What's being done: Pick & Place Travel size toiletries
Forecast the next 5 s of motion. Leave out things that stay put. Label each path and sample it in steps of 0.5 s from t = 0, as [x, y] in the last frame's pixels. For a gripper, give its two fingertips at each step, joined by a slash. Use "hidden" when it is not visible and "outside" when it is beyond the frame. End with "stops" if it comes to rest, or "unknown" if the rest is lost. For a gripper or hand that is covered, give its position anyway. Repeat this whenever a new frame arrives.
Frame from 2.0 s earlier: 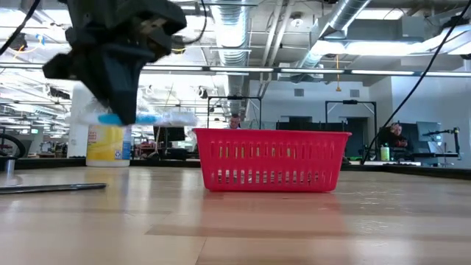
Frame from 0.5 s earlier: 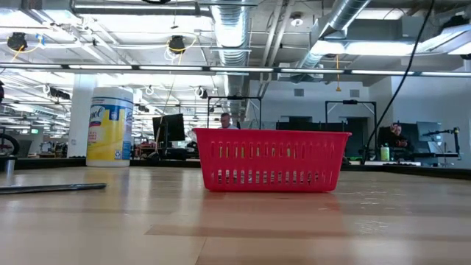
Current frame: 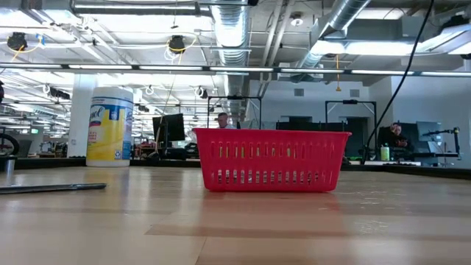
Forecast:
blue toothbrush in clear wrapper: hidden hidden hidden hidden hidden hidden hidden hidden [215, 29] [234, 81] [227, 119]
robot's left gripper: outside outside outside outside outside outside outside outside [217, 30]/[217, 30] [224, 87]/[224, 87] [221, 122]/[221, 122]

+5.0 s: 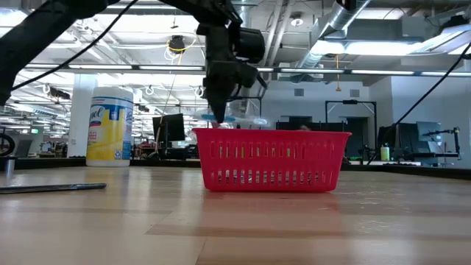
blue toothbrush in clear wrapper: [227, 119] [226, 128] [223, 134] hidden hidden hidden hidden hidden hidden hidden hidden
robot's left gripper: [221, 122]/[221, 122] [209, 131]/[209, 131] [213, 143]/[213, 143] [215, 142]/[215, 142] [233, 120]/[234, 119] [244, 80]/[247, 79] [242, 32]/[246, 26] [191, 29]/[192, 26] [126, 38]/[126, 38] outside outside

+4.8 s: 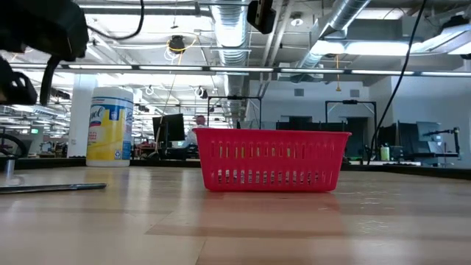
black comb in clear wrapper: [46, 188] [46, 188] [50, 188] [70, 188] [83, 188] [120, 196] [230, 227] [285, 230] [308, 227] stops
robot's left gripper: outside outside outside [24, 155]/[24, 154] [59, 175]/[59, 175] [78, 191]/[78, 191] [151, 225]/[151, 225] [269, 174]/[269, 174] [199, 135]/[199, 135] [226, 158]/[226, 158] [197, 185]/[197, 185]
robot's right gripper: outside outside outside outside outside outside outside outside outside [470, 76]/[423, 116] outside

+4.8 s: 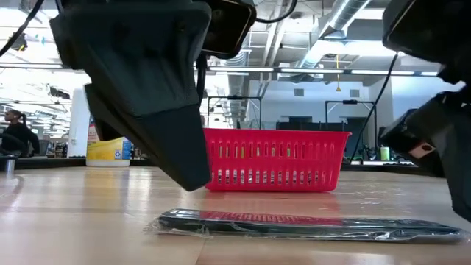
black comb in clear wrapper: [308, 227] [308, 227] [308, 227] [308, 227] [308, 227] [315, 227] [322, 226] [318, 225] [315, 224] [333, 227] [359, 233]
robot's left gripper: [205, 185]/[205, 185] [197, 185]/[197, 185] [189, 217]/[189, 217] [202, 214]/[202, 214] [217, 210]/[217, 210] [223, 211]/[223, 211] [229, 208]/[229, 208] [227, 179]/[227, 178] [208, 184]/[209, 184] [211, 228]/[211, 228] outside
robot's right gripper: outside outside/[424, 198] outside/[404, 204] [444, 203]/[390, 204] [429, 173]/[380, 184] [416, 164]/[372, 178] [407, 164]/[367, 178] [437, 167]/[393, 184] outside/[464, 172] [462, 74]/[387, 128] [452, 155]/[386, 195]

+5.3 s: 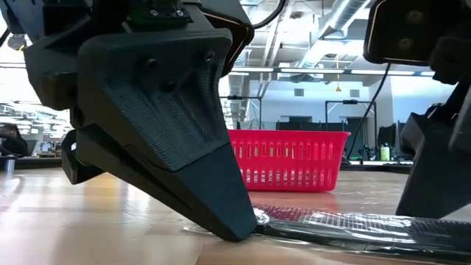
black comb in clear wrapper: [359, 233] [368, 226] [374, 220] [375, 216] [373, 179] [348, 113] [305, 56] [273, 77] [260, 113] [243, 119] [243, 124]
robot's left gripper: outside [226, 263]/[227, 263] [250, 242]/[250, 242] [255, 239]/[255, 239] [247, 217]/[247, 217] [226, 24]/[226, 24] outside [233, 25]/[233, 25] [226, 25]/[226, 25] stops
robot's right gripper: outside/[435, 235] outside/[454, 250] outside/[460, 254] outside outside outside [344, 56]/[344, 56] [298, 82]/[298, 82] [285, 115]/[285, 115] [264, 119]/[264, 119] [263, 123]/[263, 123]

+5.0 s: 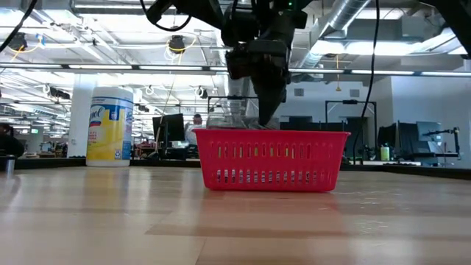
robot's left gripper: [225, 28]/[225, 28] [225, 28]/[225, 28] [225, 28]/[226, 28] [225, 28]/[226, 28] [227, 29]/[227, 28] [229, 23]/[229, 23] [202, 16]/[202, 15] outside outside outside outside
robot's right gripper: [263, 123]/[263, 123] [266, 136]/[266, 136] [270, 145]/[270, 145] [268, 144]/[268, 145] [269, 143]/[269, 145] [267, 134]/[267, 136] [247, 43]/[248, 47] [237, 2]/[238, 3] outside outside outside

